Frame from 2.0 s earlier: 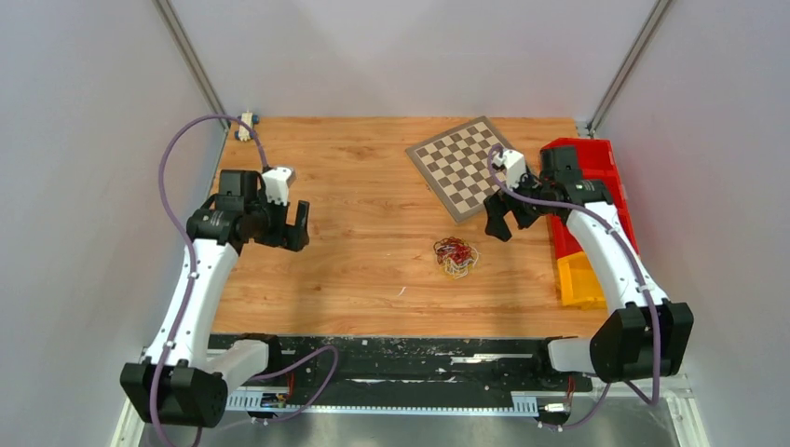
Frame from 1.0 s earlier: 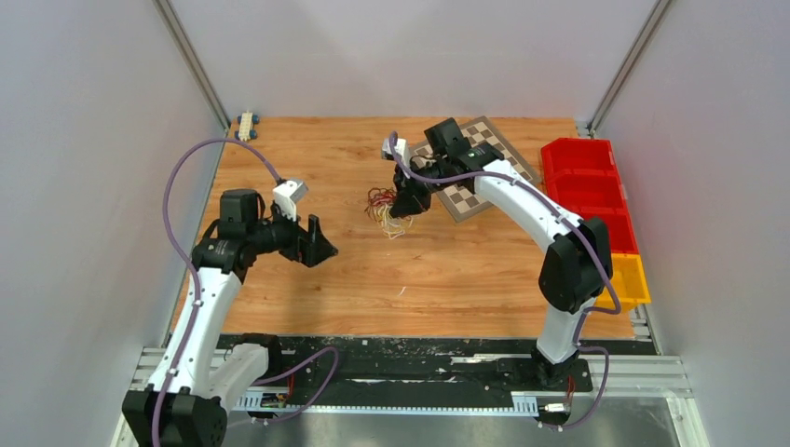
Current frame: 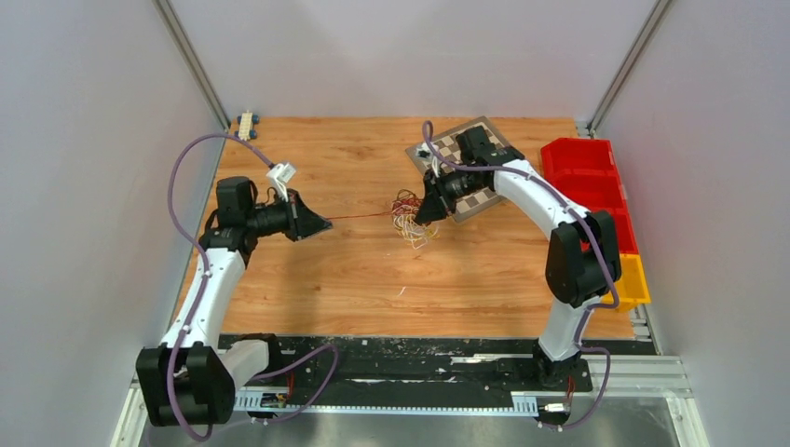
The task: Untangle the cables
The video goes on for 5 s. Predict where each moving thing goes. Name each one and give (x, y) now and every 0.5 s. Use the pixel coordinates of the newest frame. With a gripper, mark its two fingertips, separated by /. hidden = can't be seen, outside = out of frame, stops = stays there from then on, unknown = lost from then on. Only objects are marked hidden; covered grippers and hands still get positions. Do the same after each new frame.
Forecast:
dark brown cable: (397, 210) (317, 237) (281, 246) (347, 244) (375, 253) (372, 239) (363, 220) (349, 195) (329, 176) (314, 167) (310, 174)
red cable: (405, 207) (326, 241) (272, 248) (351, 247) (387, 248) (388, 239) (383, 227) (395, 218) (427, 222) (449, 230) (457, 235)
white cable: (411, 225) (333, 249) (285, 253) (354, 250) (392, 259) (404, 253) (409, 243) (422, 231) (452, 236) (472, 244) (480, 248)
white cable: (413, 227) (334, 252) (287, 254) (356, 252) (395, 261) (408, 256) (416, 247) (431, 236) (462, 239) (480, 246) (489, 250)
yellow cable: (415, 227) (334, 253) (287, 256) (354, 253) (392, 263) (408, 257) (419, 249) (437, 237) (470, 240) (490, 246) (499, 251)
yellow cable: (416, 228) (335, 254) (288, 257) (356, 254) (394, 264) (410, 258) (422, 250) (442, 239) (475, 242) (495, 247) (502, 252)
robot's left gripper: (330, 223)/(330, 223) (262, 223)/(262, 223) (312, 238)/(312, 238) (326, 213)/(326, 213) (313, 235)/(332, 244) (367, 236)/(380, 239) (358, 232)/(358, 232) (257, 148)/(257, 148) (180, 105)/(180, 105) (132, 88)/(132, 88) (110, 88)/(110, 88)
robot's right gripper: (416, 222)/(417, 219) (460, 218)/(461, 218) (445, 225)/(454, 216) (442, 224)/(453, 213) (439, 232)/(452, 224) (404, 256)/(417, 252) (424, 252)/(425, 252) (465, 242)/(466, 241) (497, 244)/(498, 244) (523, 248)/(524, 248) (531, 252)/(532, 251)

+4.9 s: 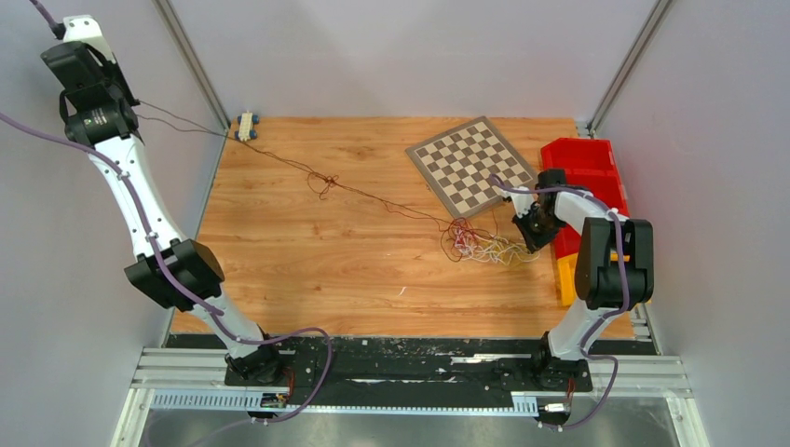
dark brown cable: (309, 170) (326, 195) (339, 211) (336, 207) (324, 187) (310, 164) (334, 217) (349, 254) (326, 254) (323, 254) (311, 250)
red cable: (458, 235) (447, 238) (439, 241) (439, 242) (445, 243) (457, 246) (457, 253) (443, 250) (399, 236) (390, 239) (332, 218)
white cable: (481, 248) (472, 250) (463, 252) (460, 252) (465, 253) (473, 257) (475, 261) (458, 260) (411, 249) (410, 254) (444, 250)
white cable: (490, 249) (481, 253) (471, 254) (467, 254) (472, 256) (480, 259) (482, 262) (464, 262) (415, 252) (415, 257) (453, 253)
yellow cable: (500, 249) (488, 254) (475, 253) (472, 254) (477, 256) (482, 260) (487, 262) (472, 264) (419, 254) (420, 257) (463, 251)
yellow cable: (504, 251) (491, 255) (478, 254) (474, 255) (479, 257) (485, 261) (489, 264) (474, 266) (420, 255) (422, 258) (466, 252)
robot's left gripper: (110, 89)/(110, 89) (241, 104)/(241, 104) (269, 107)/(269, 107) (267, 117)/(267, 117) (176, 50)/(176, 50) (111, 34)/(111, 34) (237, 114)/(237, 114) (311, 201)/(329, 209) (368, 226)/(381, 236) (399, 249)/(400, 250) (300, 206)/(300, 206)
robot's right gripper: (531, 252)/(532, 251) (475, 234)/(493, 215) (370, 227)/(380, 209) (356, 237)/(358, 234) (405, 243)/(405, 243) (454, 242)/(454, 241) (449, 241)/(462, 224) (487, 276)/(493, 272) (419, 254)/(419, 253) (417, 253)/(417, 252) (486, 249)/(486, 248)

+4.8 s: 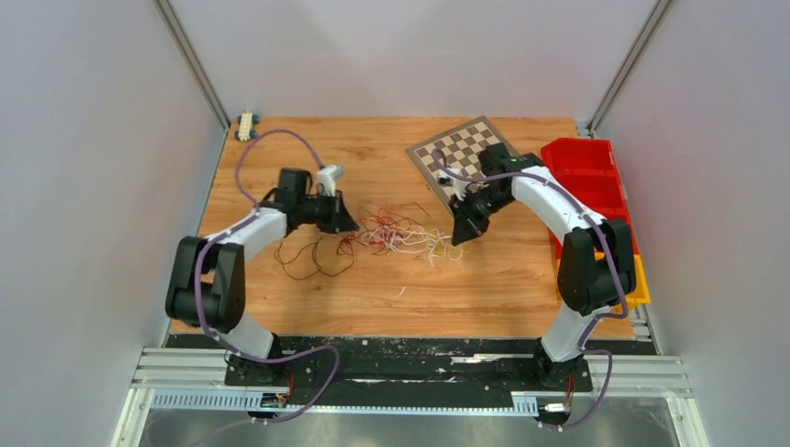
dark brown cable: (321, 254) (296, 243) (282, 232) (338, 224) (344, 224) (343, 225) (338, 225) stops
red cable: (383, 232) (254, 197) (274, 194) (350, 240) stops
white cable: (417, 242) (486, 263) (473, 234) (399, 264) (399, 265) (393, 252) (366, 214) (356, 189) (370, 184) (384, 178) (412, 171)
white cable: (428, 245) (491, 267) (477, 234) (410, 262) (409, 265) (412, 256) (413, 241) stops
yellow cable: (437, 247) (503, 258) (487, 225) (424, 259) (420, 258) (424, 249) (428, 241) (428, 242) (429, 247) (430, 252) (431, 253)
yellow cable: (439, 248) (506, 258) (488, 226) (426, 259) (422, 258) (429, 250) (435, 243) (434, 245) (434, 250) (434, 255) (434, 257)
robot's left gripper: (359, 228)/(359, 228) (225, 185)/(225, 185) (272, 171)/(272, 171) (296, 207)/(318, 217) (381, 251)/(390, 266) (387, 255)/(387, 255) (296, 182)/(296, 182) (172, 107)/(172, 107) (233, 86)/(233, 86) (365, 131)/(365, 131) (397, 140)/(397, 140)
robot's right gripper: (452, 243)/(453, 243) (522, 250)/(523, 249) (490, 215)/(491, 214) (457, 250)/(462, 245) (434, 253)/(442, 244) (440, 254)/(440, 254) (482, 253)/(483, 253) (494, 252)/(494, 252) (468, 232)/(485, 214) (413, 162)/(423, 131) (401, 145)/(402, 144)

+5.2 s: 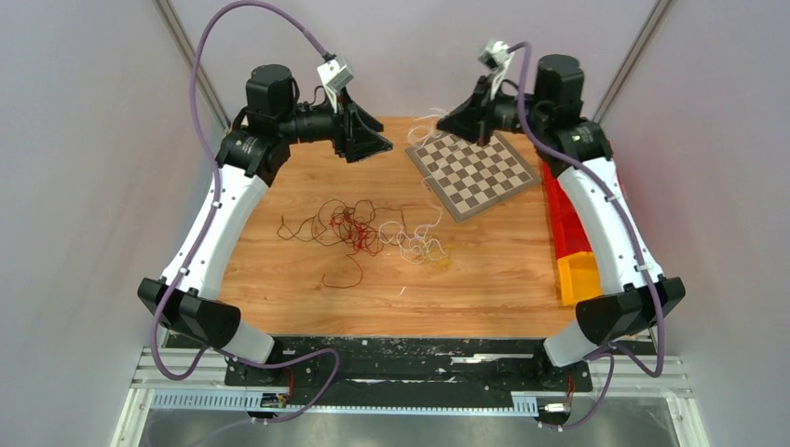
red cable: (354, 241) (354, 241) (354, 241) (354, 241) (354, 241) (354, 241) (354, 241) (354, 241) (354, 241) (351, 238) (342, 227)
white cable: (428, 167) (570, 77) (591, 89) (596, 104) (580, 144) (573, 162) stops
white cable: (411, 243) (411, 243) (411, 243) (411, 243) (411, 243) (411, 243) (413, 242) (415, 239) (418, 237) (423, 223) (402, 203)
yellow cable: (431, 253) (431, 253) (431, 253) (431, 253) (431, 253) (431, 253) (427, 248) (420, 239) (413, 231) (385, 213) (309, 171)
yellow cable: (434, 257) (434, 257) (434, 257) (434, 257) (434, 257) (434, 257) (436, 252) (439, 245) (441, 237) (473, 236) (492, 244)
robot's left gripper: (384, 127)/(393, 144) (363, 135)/(381, 153) (360, 141)/(379, 157) (363, 147)/(382, 161) (361, 156)/(380, 169) (369, 194)/(384, 208) (408, 238)/(417, 246) (422, 247)/(428, 250) (408, 232)/(408, 232) (357, 204)/(357, 204) (264, 151)/(264, 151)
robot's right gripper: (437, 125)/(438, 124) (595, 36)/(597, 35) (625, 55)/(626, 55) (624, 75)/(625, 75) (602, 135)/(604, 135) (570, 149)/(596, 143) (457, 242)/(468, 233) (440, 259)/(449, 254) (457, 248)/(457, 247) (498, 246)/(499, 246) (508, 245)/(509, 245)

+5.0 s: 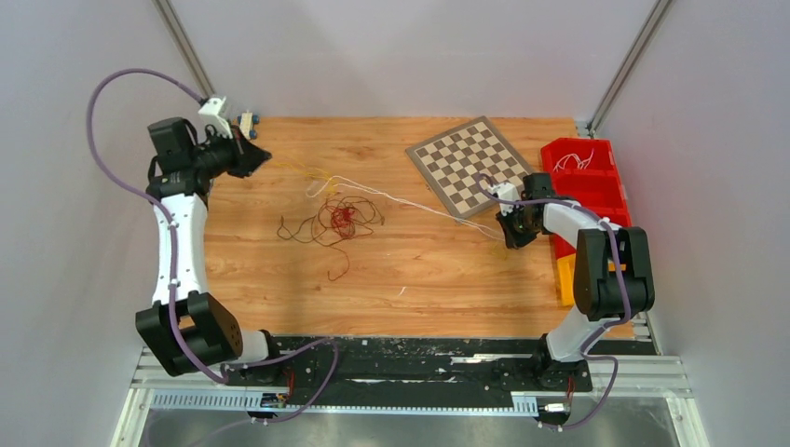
white cable: (397, 201) (477, 236) (474, 240) (470, 243) stops
yellow cable: (315, 175) (214, 102) (281, 132) (350, 167) (421, 199) (541, 185) (582, 185) (585, 198) stops
yellow cable: (491, 243) (496, 249) (489, 251) (481, 253) (473, 256) stops
robot's left gripper: (270, 154)/(270, 154) (210, 117)/(210, 117) (281, 121)/(281, 121) (383, 176)/(383, 176) (404, 174)/(404, 174) (396, 159)/(408, 173) (394, 162)/(408, 177) (391, 170)/(406, 184) (387, 189)/(402, 201) (401, 204)/(414, 217) (448, 226)/(464, 233)
robot's right gripper: (508, 245)/(509, 245) (513, 247)/(514, 247) (462, 232)/(478, 213) (408, 191)/(417, 156) (407, 194)/(408, 192) (545, 170)/(545, 169) (585, 167)/(586, 167) (584, 185)/(592, 182) (570, 178)/(591, 168) (498, 249)/(510, 238) (495, 262)/(505, 254)

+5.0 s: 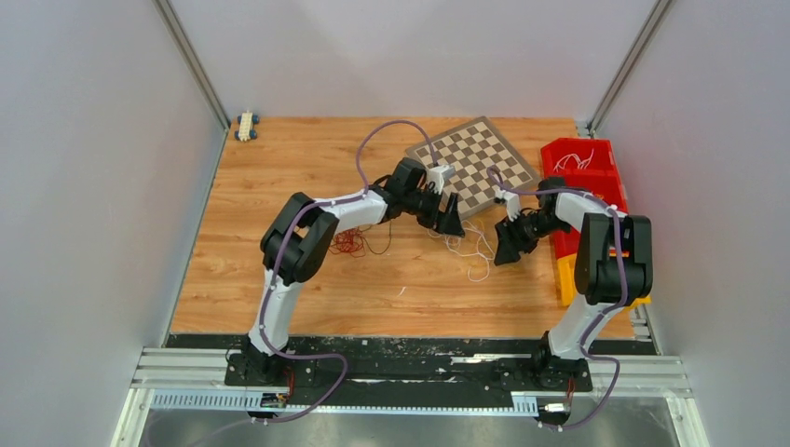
white cable: (465, 246) (467, 248) (467, 248) (449, 236) (432, 223) (398, 192) (312, 109) (371, 159) (446, 215) (451, 213) (532, 163)
yellow cable: (473, 256) (473, 256) (473, 256) (477, 248) (481, 240) (484, 231) (486, 226) (476, 233) stops
robot's left gripper: (447, 226)/(463, 233) (428, 230)/(441, 240) (435, 227)/(442, 245) (442, 230)/(451, 249) (440, 238)/(440, 238) (368, 181)/(368, 181) (289, 98)/(289, 98) (363, 140)/(363, 140) (444, 188)/(444, 188) (450, 179)/(451, 182) (410, 142)/(428, 165)
robot's right gripper: (495, 262)/(505, 253) (505, 266)/(514, 257) (502, 263)/(513, 253) (499, 254)/(504, 248) (500, 249)/(501, 249) (515, 252)/(515, 251) (519, 252)/(519, 251) (474, 190)/(492, 164) (444, 191)/(453, 163) (452, 185)/(453, 184) (555, 121)/(556, 121)

